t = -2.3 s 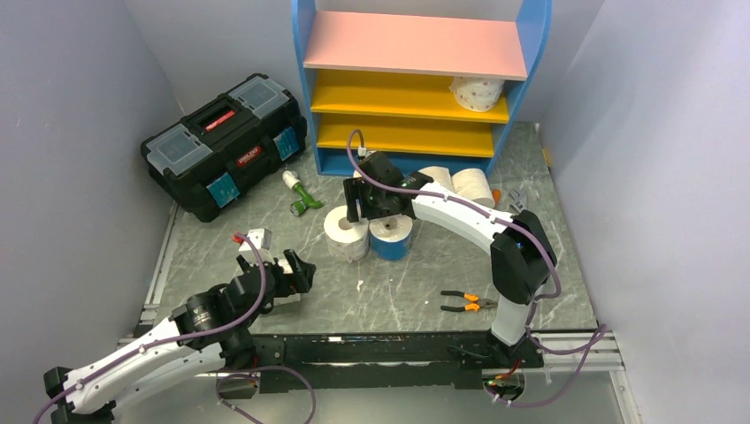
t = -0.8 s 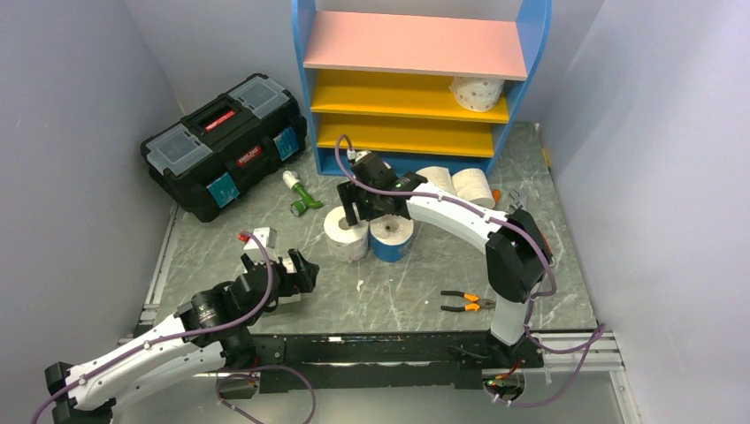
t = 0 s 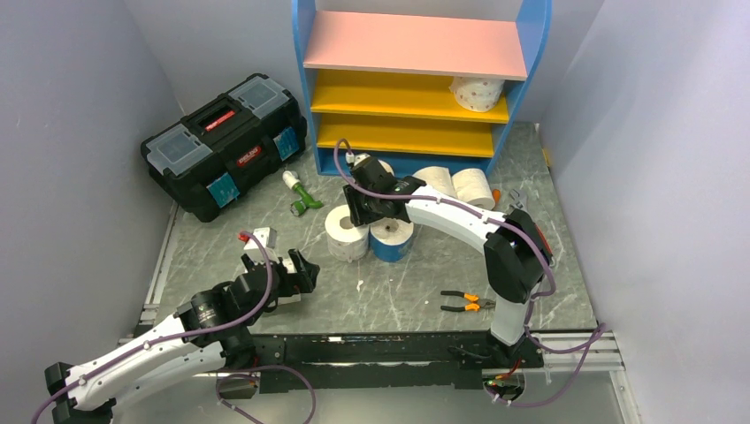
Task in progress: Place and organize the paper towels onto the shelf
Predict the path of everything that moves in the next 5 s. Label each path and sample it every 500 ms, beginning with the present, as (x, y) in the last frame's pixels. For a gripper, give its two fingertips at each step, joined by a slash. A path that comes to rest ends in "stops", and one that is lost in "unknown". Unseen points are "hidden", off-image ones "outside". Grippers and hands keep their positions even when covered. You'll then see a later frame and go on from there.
white dotted paper towel roll: (347, 233) (362, 225) (396, 235) (424, 267) (428, 279) stops
robot's left gripper: (286, 268)/(318, 266) (286, 268)/(317, 266) (289, 265)/(321, 265) (306, 263)/(338, 265) (313, 261)/(344, 264) (314, 261)/(345, 264) (314, 260)/(344, 263) (315, 262)/(345, 265) stops
robot's right gripper: (353, 220)/(364, 216) (362, 206)/(372, 202) (413, 227)/(425, 223) (436, 267)/(449, 264) (429, 260)/(446, 260) (411, 267)/(437, 262) (431, 253)/(459, 255) (441, 249)/(472, 264) (431, 262)/(461, 273) (389, 272)/(418, 258) (432, 255)/(461, 255)

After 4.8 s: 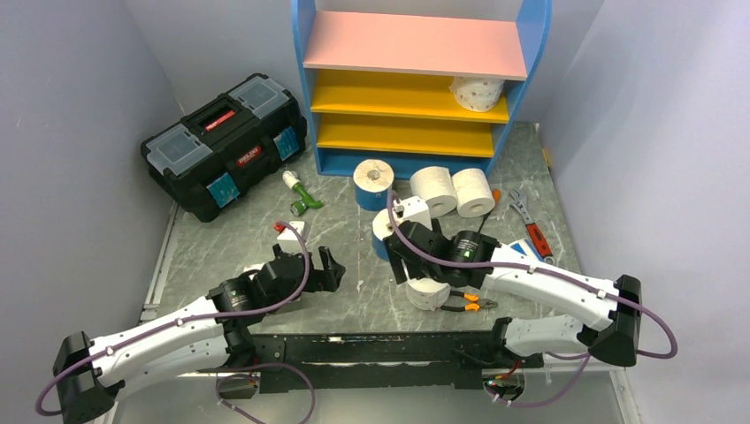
white dotted paper towel roll: (428, 280) (428, 280) (428, 280) (428, 267) (428, 251) (444, 200) (442, 153) (435, 120) (434, 116) (435, 113) (435, 110)
robot's left gripper: (313, 265)/(343, 267) (313, 267)/(344, 270) (314, 267)/(344, 270) (314, 267)/(344, 271) (314, 268)/(344, 271) (316, 263)/(347, 267) (323, 251)/(354, 256) stops
robot's right gripper: (399, 265)/(427, 254) (432, 258)/(460, 259) (436, 268)/(460, 271) (437, 269)/(447, 270) (440, 249)/(451, 251) (459, 196)/(468, 205) (464, 145)/(469, 156) (455, 118)/(461, 129) (453, 113)/(459, 123) stops

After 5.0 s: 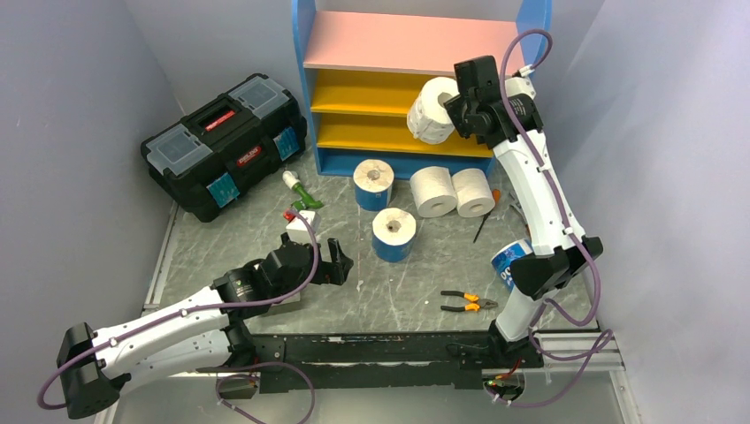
robot's left gripper: (321, 255)/(351, 261) (320, 255)/(351, 260) (321, 255)/(352, 260) (328, 238)/(360, 242) (354, 189)/(387, 194) (364, 143)/(395, 153) (388, 120)/(418, 136) (399, 109)/(429, 126) (402, 104)/(432, 119) (406, 103)/(436, 118) (399, 90)/(430, 104)
robot's right gripper: (453, 109)/(459, 119) (452, 107)/(457, 117) (450, 103)/(456, 113) (447, 103)/(453, 113) (447, 102)/(454, 112) (444, 97)/(453, 112) (439, 87)/(450, 105) (435, 84)/(447, 103) (437, 90)/(451, 109) (443, 90)/(457, 111) (455, 86)/(472, 111)

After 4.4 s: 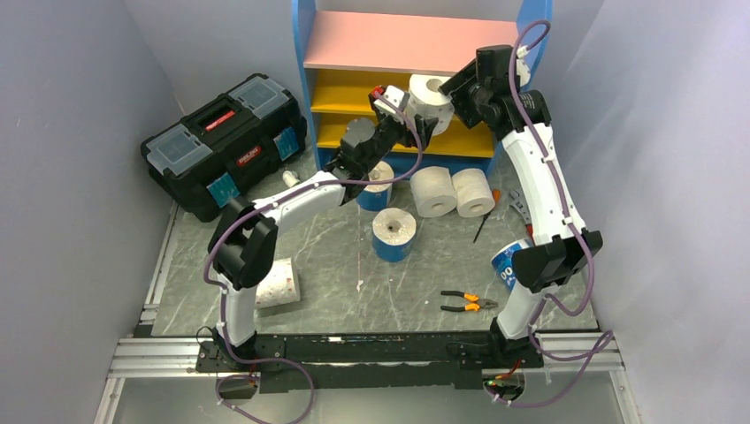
white dotted paper towel roll: (430, 104) (429, 102) (428, 99) (428, 96) (428, 93) (428, 89) stops
robot's left gripper: (406, 102)/(435, 118) (400, 91)/(431, 105) (398, 89)/(429, 103) (399, 89)/(429, 102) (402, 87)/(432, 100) (404, 83)/(435, 96) (405, 79)/(435, 92) (404, 76)/(434, 89) (405, 80)/(434, 93) (392, 77)/(419, 93) (395, 76)/(417, 96)
robot's right gripper: (443, 90)/(457, 110) (455, 86)/(471, 111) (461, 118)/(479, 140) (456, 162)/(475, 179) (450, 180)/(470, 190) (443, 197)/(463, 203) (444, 213)/(463, 218) (444, 223)/(463, 228) stops

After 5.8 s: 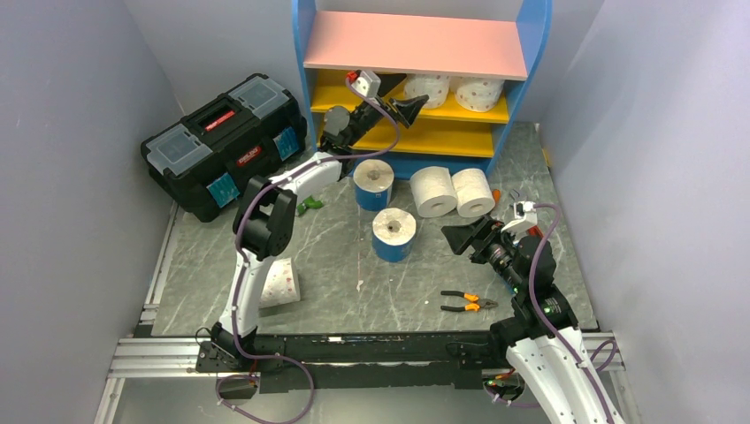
white dotted paper towel roll: (427, 84) (432, 84) (438, 84) (442, 84) stops
robot's left gripper: (406, 76)/(428, 96) (412, 76)/(434, 97) (420, 78)/(442, 99) (426, 80)/(447, 102) (434, 83)/(455, 106) (430, 85)/(451, 108) (392, 98)/(416, 120) (352, 152)/(385, 161) (292, 241)/(324, 236) (289, 256)/(320, 254) (294, 257)/(324, 256)
robot's right gripper: (444, 227)/(464, 232) (445, 227)/(466, 232) (445, 227)/(466, 232) (445, 227)/(466, 232) (445, 228)/(466, 233) (446, 228)/(466, 233) (444, 230)/(466, 235) (444, 229)/(468, 235) (437, 232)/(460, 238) (432, 242)/(457, 250) (413, 220)/(439, 226)

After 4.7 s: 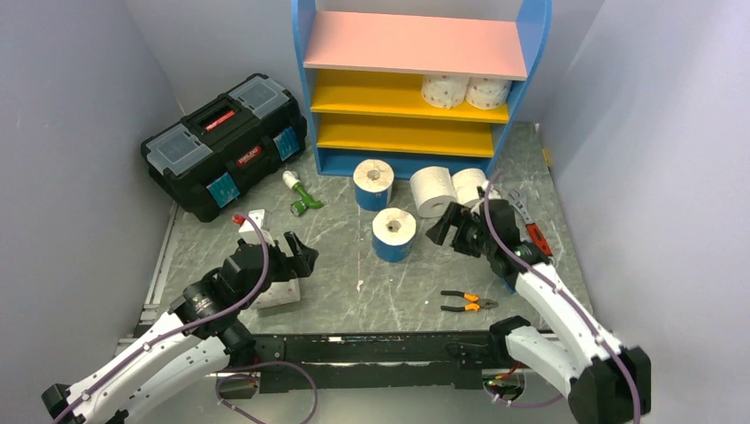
blue-wrapped paper towel roll: (394, 235) (394, 235) (394, 235) (395, 235) (401, 241) (411, 254) stops
robot's left gripper: (285, 254)/(316, 251) (298, 259)/(327, 258) (306, 257)/(334, 258) (309, 259)/(337, 259) (312, 262)/(339, 262) (320, 262)/(347, 263) (323, 263)/(349, 264) (325, 263)/(351, 264) stops
robot's right gripper: (427, 233)/(452, 241) (403, 219)/(429, 223) (399, 228)/(423, 230) (399, 227)/(419, 230) (404, 229)/(418, 231) (414, 245)/(437, 244) (424, 221)/(455, 234) (427, 234)/(453, 251) (423, 246)/(445, 260) (420, 246)/(439, 258) (419, 247)/(434, 256)

